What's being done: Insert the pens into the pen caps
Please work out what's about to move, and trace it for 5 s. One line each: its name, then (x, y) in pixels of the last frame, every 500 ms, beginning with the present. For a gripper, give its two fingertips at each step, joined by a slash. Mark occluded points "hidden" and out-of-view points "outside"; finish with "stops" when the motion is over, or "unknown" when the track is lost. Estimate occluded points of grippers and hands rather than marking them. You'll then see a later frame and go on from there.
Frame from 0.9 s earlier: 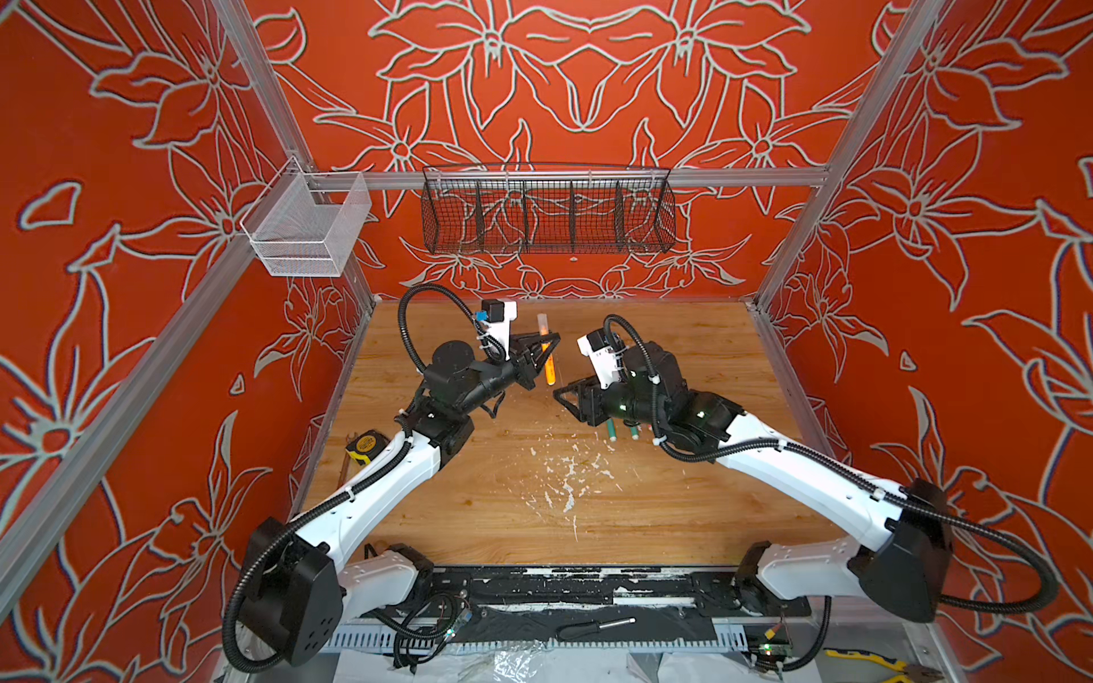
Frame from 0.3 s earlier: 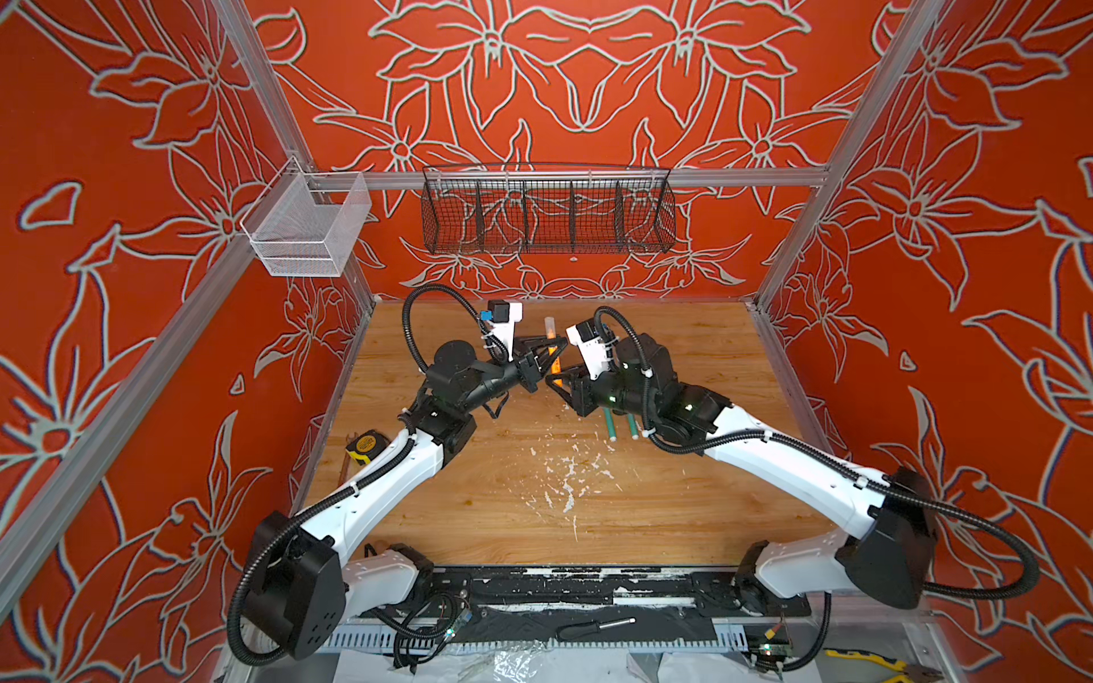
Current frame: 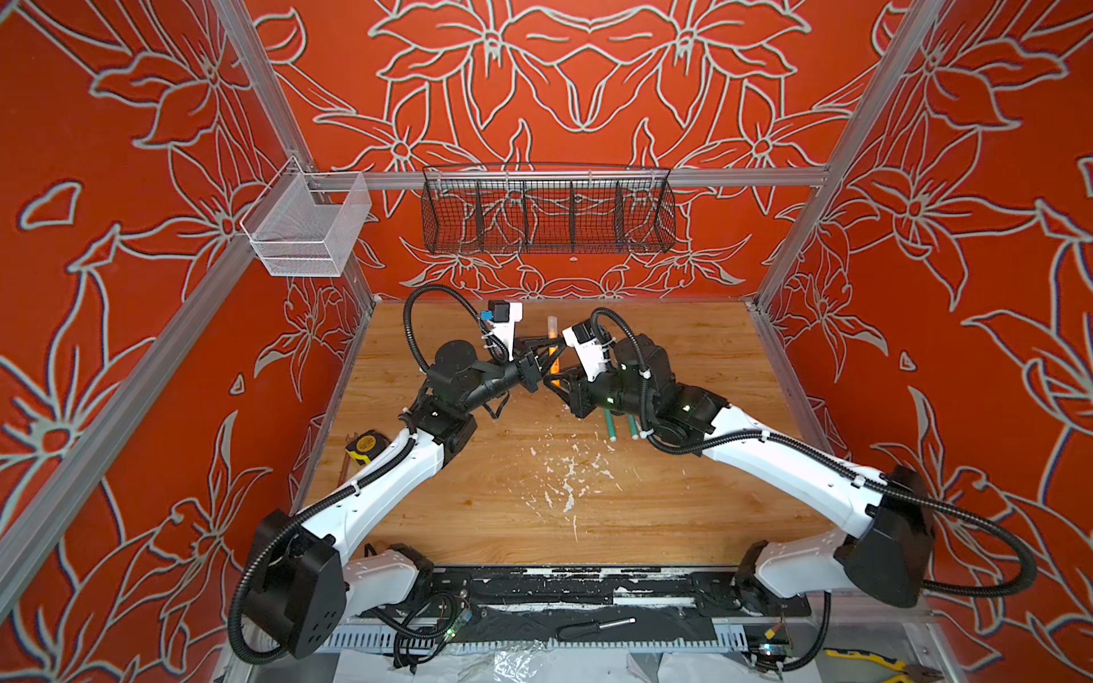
orange pen with translucent cap: (553, 350) (562, 342) (565, 345) hidden hidden hidden hidden (594, 425) stops
left gripper: (562, 340)/(565, 345) (552, 352)/(566, 364) (537, 362)/(554, 373) (521, 358)/(540, 366) (506, 354)/(526, 360) (504, 353)/(524, 359) (502, 354)/(524, 359) (499, 355)/(524, 362) (491, 367)/(501, 365) (464, 406)/(472, 413) (462, 407)/(469, 417)
right gripper: (545, 379)/(560, 372) (555, 371)/(564, 367) (556, 378)/(566, 373) (568, 406)/(579, 403) (581, 435)/(593, 433) (582, 442)/(596, 440) (581, 440)/(601, 438) (582, 431)/(604, 430) (590, 383)/(600, 372) (638, 377)/(645, 368) (669, 402)/(676, 392)

